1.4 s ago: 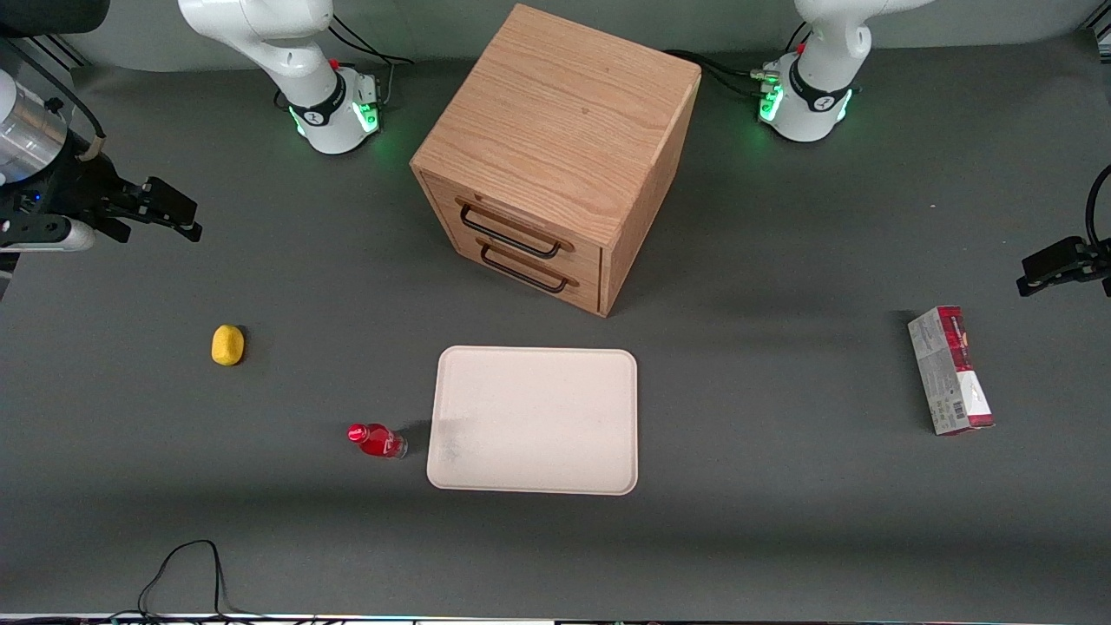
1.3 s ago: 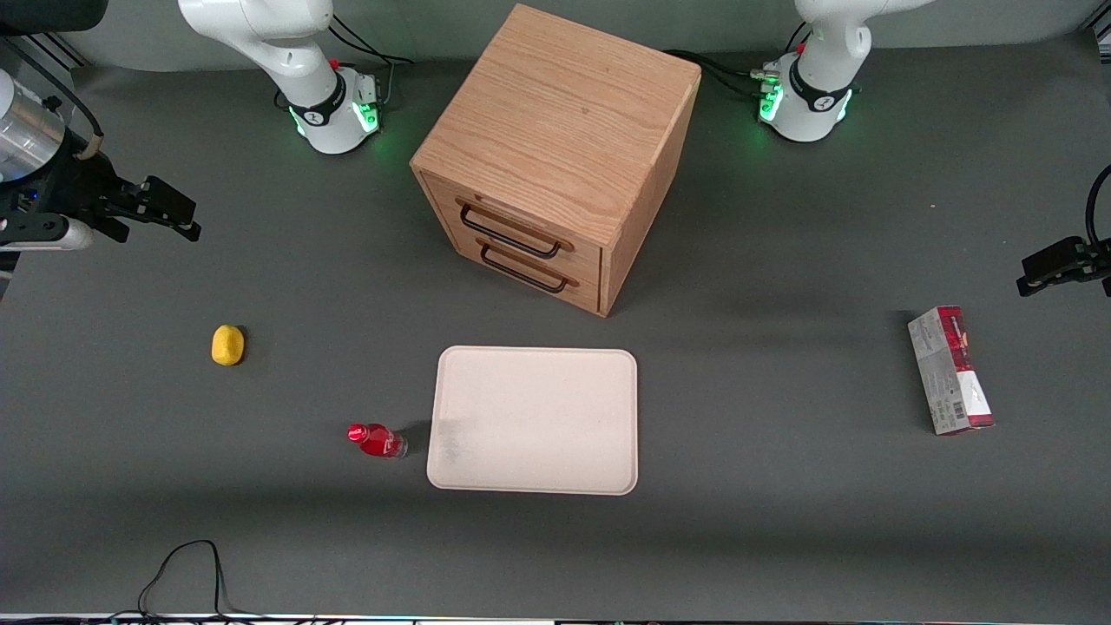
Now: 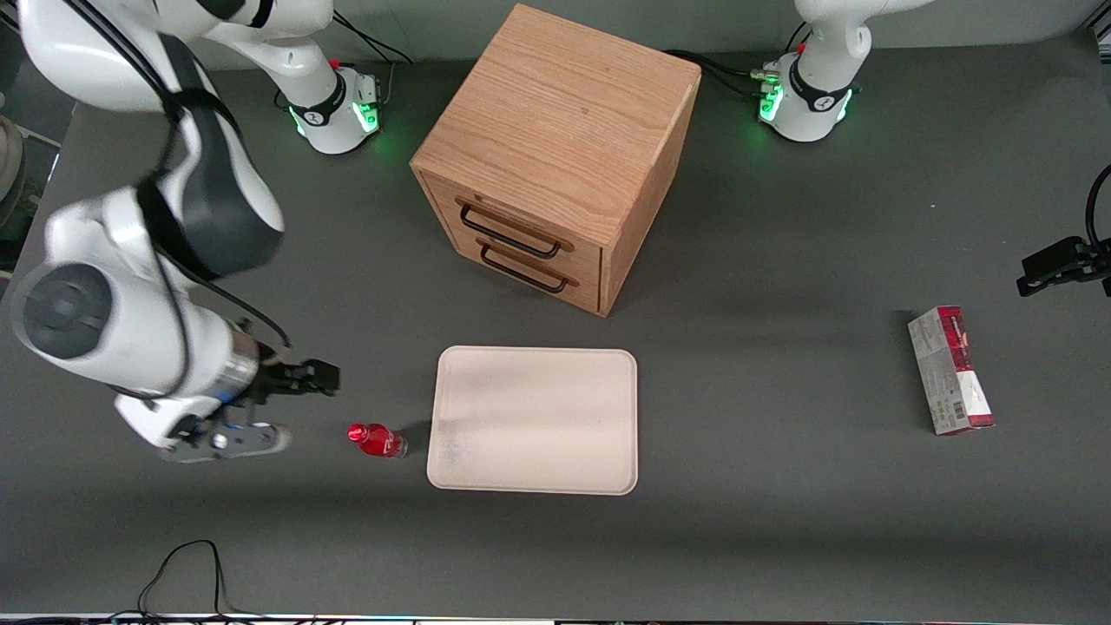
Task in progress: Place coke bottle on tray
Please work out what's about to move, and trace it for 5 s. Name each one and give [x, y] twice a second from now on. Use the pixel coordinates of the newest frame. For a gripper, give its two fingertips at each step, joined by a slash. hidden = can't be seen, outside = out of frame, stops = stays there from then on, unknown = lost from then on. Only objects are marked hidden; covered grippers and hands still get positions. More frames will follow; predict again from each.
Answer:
red coke bottle: [378, 441] [378, 441] [378, 441] [378, 441] [376, 440] [366, 436] [356, 431] [376, 416] [420, 418] [442, 435] [448, 443]
gripper: [266, 396]/[329, 389] [301, 425]/[360, 419] [341, 443]/[394, 438] [329, 448]/[379, 444] [342, 442]/[385, 439] [353, 438]/[373, 436] [327, 430]/[349, 429] [327, 397]/[351, 394] [392, 410]/[415, 404] [434, 438]/[455, 432] [428, 439]/[448, 433]

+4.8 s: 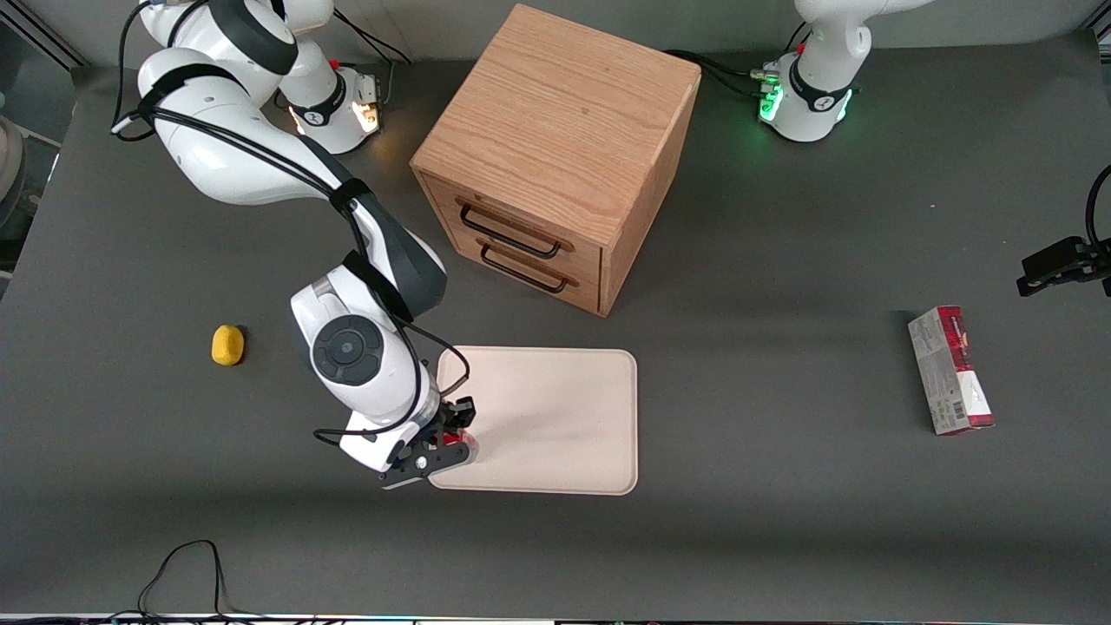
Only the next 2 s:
gripper: [433, 439]/[454, 433] [427, 442]/[449, 435] [390, 457]/[443, 443] [331, 414]/[389, 407] [207, 304]/[266, 303]

